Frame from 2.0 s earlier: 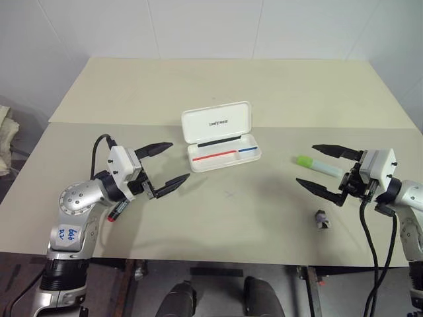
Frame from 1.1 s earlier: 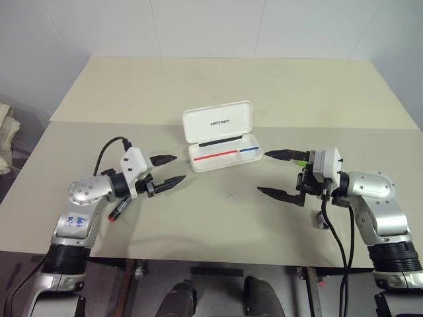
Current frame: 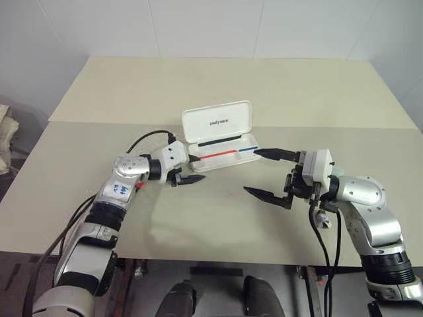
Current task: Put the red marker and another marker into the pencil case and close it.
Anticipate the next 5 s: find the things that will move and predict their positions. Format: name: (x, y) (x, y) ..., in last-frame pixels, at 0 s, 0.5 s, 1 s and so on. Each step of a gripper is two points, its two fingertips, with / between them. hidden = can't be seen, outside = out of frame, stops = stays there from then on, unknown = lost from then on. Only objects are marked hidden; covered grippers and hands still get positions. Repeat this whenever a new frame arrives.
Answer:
white pencil case: (221, 137) (220, 135) (222, 135) (233, 153) (233, 172) (233, 170) (231, 170) (231, 170) (232, 170) (235, 170) (236, 170)
black marker with red cap: (126, 199) (126, 199) hidden hidden hidden hidden (126, 199) (126, 199) (127, 199) (131, 197) (138, 190)
left gripper: (201, 159)/(206, 176) (205, 163)/(208, 177) (206, 163)/(208, 168) (210, 180)/(211, 186) (210, 201)/(211, 207) (215, 199)/(217, 218) (210, 194)/(212, 226) (164, 179)/(180, 205) (122, 184)/(144, 199) (127, 192)/(142, 200) (137, 187)/(146, 192)
right gripper: (253, 152)/(243, 187) (251, 147)/(240, 183) (249, 139)/(237, 176) (252, 141)/(242, 178) (286, 161)/(278, 195) (281, 160)/(274, 194) (274, 161)/(268, 195) (265, 163)/(261, 196) (259, 163)/(258, 197) stops

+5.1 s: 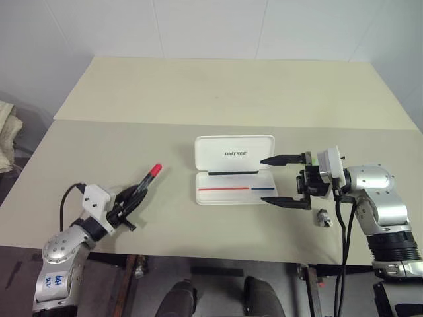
white pencil case: (236, 170) (233, 170) (233, 170) (233, 170) (233, 170) (233, 170) (230, 170) (229, 170) (225, 170) stops
black marker with red cap: (139, 189) (180, 174) (223, 176) (235, 177) (239, 185) (238, 183) (235, 183) (234, 183) (231, 182) stops
pale marker with green cap: (322, 168) (319, 166) (319, 166) (319, 166) (319, 166) (318, 165) (316, 164) (315, 163) (310, 162) (303, 161) (274, 163)
small grey figurine eraser: (325, 218) (323, 218) (323, 218) (323, 218) (323, 218) (322, 218) (320, 216) (319, 215) (316, 213) stops
left gripper: (139, 185)/(147, 190) (179, 171)/(183, 180) (220, 172)/(222, 182) (233, 169)/(235, 182) (237, 157)/(244, 187) (237, 153)/(242, 186) (218, 148)/(222, 184) (192, 146)/(199, 182) (185, 149)/(192, 186) (188, 147)/(194, 184) (179, 162)/(184, 197)
right gripper: (260, 162)/(260, 198) (264, 162)/(262, 197) (278, 165)/(270, 200) (284, 163)/(273, 196) (288, 156)/(275, 185) (296, 159)/(287, 185) (301, 154)/(294, 180) (310, 148)/(300, 168) (312, 157)/(305, 168) (305, 157)/(298, 166) (276, 157)/(272, 170)

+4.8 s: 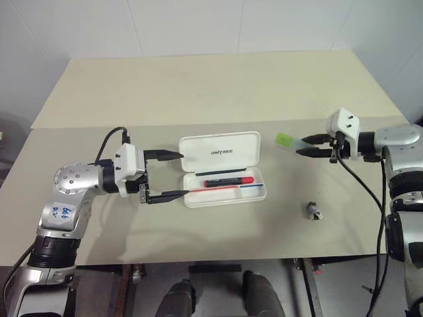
white pencil case: (222, 170) (224, 168) (223, 168) (222, 168) (221, 168) (222, 168) (223, 168) (223, 168) (225, 168) (229, 167) (231, 167)
black marker with red cap: (228, 182) (231, 181) (230, 180) (228, 180) (228, 180) (229, 180) (229, 180) (229, 180) (232, 180) (235, 180) (237, 179)
pale marker with green cap: (299, 145) (245, 184) (215, 195) (206, 195) (205, 195) (207, 195) (207, 195) (208, 194) (211, 193) (215, 193) (217, 191)
left gripper: (184, 156)/(190, 192) (172, 170)/(178, 202) (170, 175)/(175, 207) (168, 178)/(176, 210) (167, 178)/(176, 210) (169, 174)/(177, 207) (169, 178)/(175, 200) (180, 189)/(181, 196) (189, 185)/(190, 199) (196, 176)/(198, 204) (205, 170)/(207, 205)
right gripper: (301, 139)/(295, 152) (247, 177)/(246, 192) (216, 187)/(217, 203) (205, 186)/(207, 201) (200, 179)/(206, 206) (199, 173)/(208, 204) (237, 167)/(244, 200) (264, 167)/(267, 199) (284, 173)/(282, 204) (305, 181)/(296, 211) (319, 193)/(299, 214)

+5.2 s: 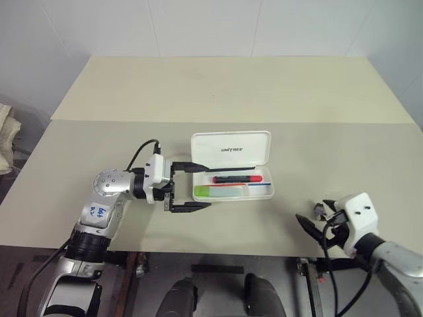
small grey figurine eraser: (321, 212) (319, 211) (308, 191) (267, 178) (249, 188) (251, 181) (256, 185) stops
left gripper: (210, 169)/(211, 204) (210, 166)/(211, 201) (208, 166)/(210, 201) (197, 168)/(200, 203) (185, 174)/(191, 209) (183, 171)/(190, 205) (184, 166)/(191, 201) (183, 165)/(190, 199) (179, 166)/(185, 189) (170, 158)/(171, 163) (164, 140)/(165, 143)
right gripper: (323, 201)/(295, 214) (321, 205)/(303, 210) (306, 184)/(300, 188) (261, 174)/(259, 179) (243, 184)/(243, 193) (245, 177)/(245, 185) (250, 177)/(251, 190) (252, 163)/(254, 193) (278, 158)/(273, 189) (290, 159)/(284, 190) (289, 157)/(282, 187)

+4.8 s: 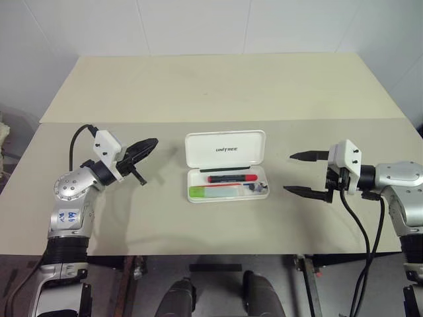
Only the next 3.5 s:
white pencil case: (227, 166) (228, 171) (229, 176) (230, 182) stops
left gripper: (157, 139)/(158, 141) (175, 143)/(176, 145) (194, 146)/(195, 149) (212, 162)/(212, 164) (224, 181)/(224, 183) (222, 183)/(223, 188) (203, 170)/(207, 182) (188, 158)/(195, 181)
right gripper: (290, 157)/(283, 187) (288, 158)/(281, 188) (286, 159)/(280, 189) (286, 159)/(279, 190) (286, 163)/(277, 194) (284, 165)/(273, 197) (281, 166)/(269, 197) (281, 166)/(268, 195)

